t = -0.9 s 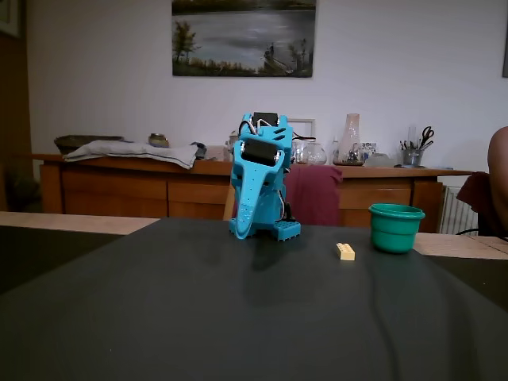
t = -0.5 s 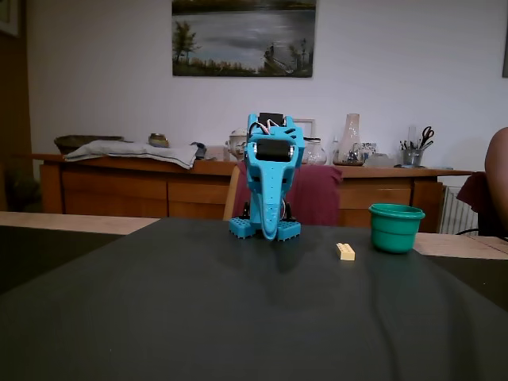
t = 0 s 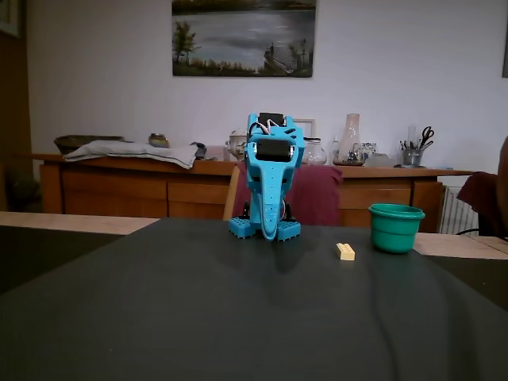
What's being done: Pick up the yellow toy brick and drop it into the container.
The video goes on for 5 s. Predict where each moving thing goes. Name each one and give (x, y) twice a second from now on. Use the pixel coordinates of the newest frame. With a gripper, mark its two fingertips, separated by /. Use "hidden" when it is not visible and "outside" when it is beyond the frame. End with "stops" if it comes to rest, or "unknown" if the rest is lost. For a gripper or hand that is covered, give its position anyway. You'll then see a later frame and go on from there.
gripper: (271, 235)/(271, 235) (271, 235)/(271, 235) (296, 211)/(296, 211) (355, 195)/(355, 195) (350, 232)/(350, 232) (348, 235)/(348, 235) (340, 234)/(340, 234) (353, 231)/(353, 231) (352, 238)/(379, 235) (342, 249)/(370, 246) (330, 255)/(357, 253)

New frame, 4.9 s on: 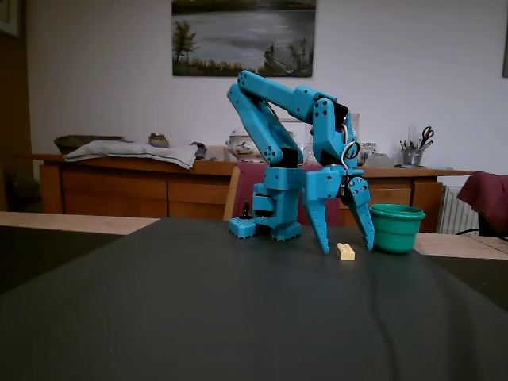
yellow toy brick: (345, 252) (337, 251) (360, 223) (375, 183) (396, 177) (406, 173) hidden hidden hidden hidden hidden
gripper: (329, 255)/(357, 253) (331, 254)/(342, 254) (351, 231)/(358, 230) (367, 186)/(373, 185) (387, 181)/(392, 179) (398, 177)/(404, 174) (399, 177)/(403, 175) (364, 108)/(364, 108) (283, 158)/(283, 158) (249, 215)/(249, 215) (248, 238)/(248, 238)

